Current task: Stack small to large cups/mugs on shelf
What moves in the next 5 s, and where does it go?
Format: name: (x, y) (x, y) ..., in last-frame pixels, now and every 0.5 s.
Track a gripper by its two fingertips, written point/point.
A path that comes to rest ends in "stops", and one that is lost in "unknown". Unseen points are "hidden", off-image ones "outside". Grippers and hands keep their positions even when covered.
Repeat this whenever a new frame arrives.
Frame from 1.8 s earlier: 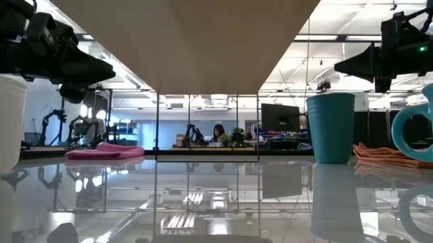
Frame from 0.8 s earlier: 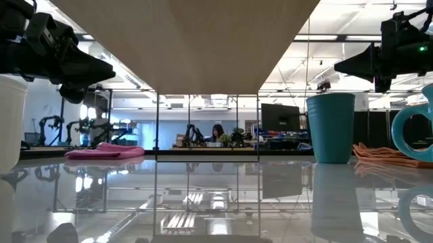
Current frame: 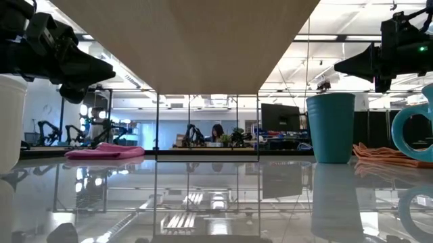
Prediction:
robot's left gripper: (121, 78)/(120, 74) (122, 76)/(121, 72) (103, 13)/(102, 6) (117, 12)/(119, 7) (78, 36)/(76, 29) (26, 40)/(16, 30) (8, 35)/outside (13, 75)/(4, 66) (14, 106)/(1, 101) (14, 105)/(14, 105) (119, 28)/(119, 28)
robot's right gripper: (335, 68)/(335, 68) outside outside outside (341, 9)/(341, 9) (324, 24)/(325, 24) (320, 30)/(320, 30) (320, 21)/(320, 21) (321, 23)/(321, 23) (321, 23)/(321, 23) (315, 22)/(315, 22)

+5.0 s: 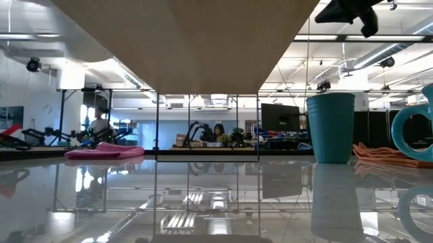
robot's left gripper: (119, 28)/(119, 28) (195, 25)/(195, 25) (216, 31)/(216, 31) (215, 40)/(215, 40) (225, 40)/(220, 37) (227, 24)/(223, 21) (183, 24)/(180, 17) outside outside (204, 27)/(204, 27) (190, 39)/(190, 39)
robot's right gripper: (315, 22)/(315, 22) (302, 40)/(302, 40) (278, 37)/(278, 37) (267, 30)/(267, 30) (266, 25)/(267, 27) (270, 34)/(271, 35) (262, 47)/(263, 48) (258, 59)/(258, 59) (249, 59)/(249, 59) (237, 58)/(237, 58) (242, 57)/(242, 57)

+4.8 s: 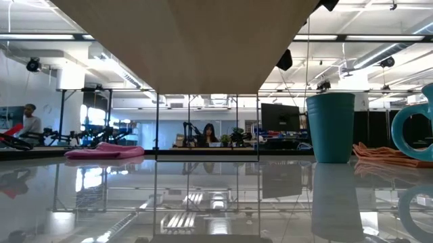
light blue mug with handle: (421, 126) (421, 126) (421, 126) (421, 126) (421, 126) (421, 126) (421, 126) (421, 126) (422, 125) (420, 73) (396, 9)
robot's left gripper: (200, 34)/(200, 34) (187, 44)/(187, 44) (184, 23)/(184, 23) outside outside outside outside outside outside outside (149, 12)/(153, 3)
robot's right gripper: (240, 55)/(240, 55) (242, 54)/(242, 54) (257, 47)/(257, 47) (326, 57)/(330, 62) (342, 96)/(347, 97) (380, 73)/(384, 78) outside outside outside outside (399, 5)/(398, 6)

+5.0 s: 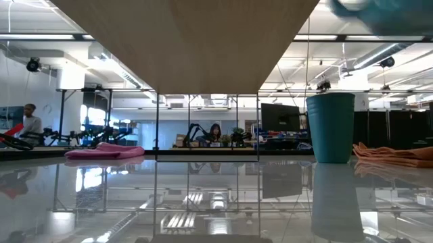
robot's left gripper: (149, 12)/(153, 3) (140, 10)/outside outside outside (131, 2)/outside (137, 4)/outside (140, 2)/outside (141, 0)/outside outside outside (148, 6)/outside
robot's right gripper: (399, 5)/(398, 6) outside (236, 6)/(235, 7) (219, 6)/(216, 12) outside outside outside outside outside outside outside

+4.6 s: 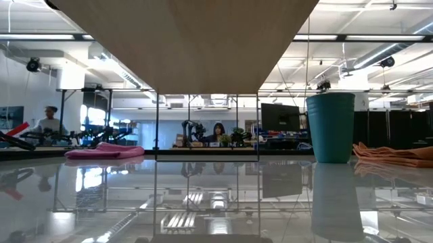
teal plastic cup: (332, 127) (332, 127) (332, 127) (332, 127) (336, 92) (341, 47) hidden hidden hidden hidden hidden
robot's left gripper: outside (143, 9)/outside (142, 3)/outside (133, 9)/outside (125, 12)/outside (122, 17)/(130, 6) (114, 15)/(120, 2) outside outside outside outside
robot's right gripper: outside (292, 5)/(292, 5) (320, 50)/(320, 51) (333, 91)/(336, 94) (334, 112)/(335, 113) (347, 20)/(347, 20) outside outside outside outside outside

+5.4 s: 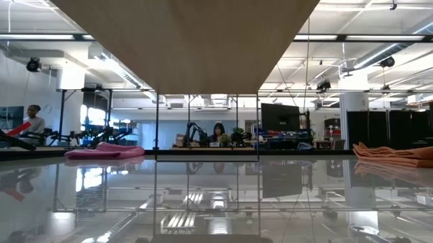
robot's left gripper: outside outside outside outside outside (121, 0)/outside (113, 29)/(108, 15) (117, 52)/(114, 40) (119, 66)/(116, 55) stops
robot's right gripper: outside outside outside outside outside outside (346, 39)/(343, 45) (345, 67)/(343, 72) stops

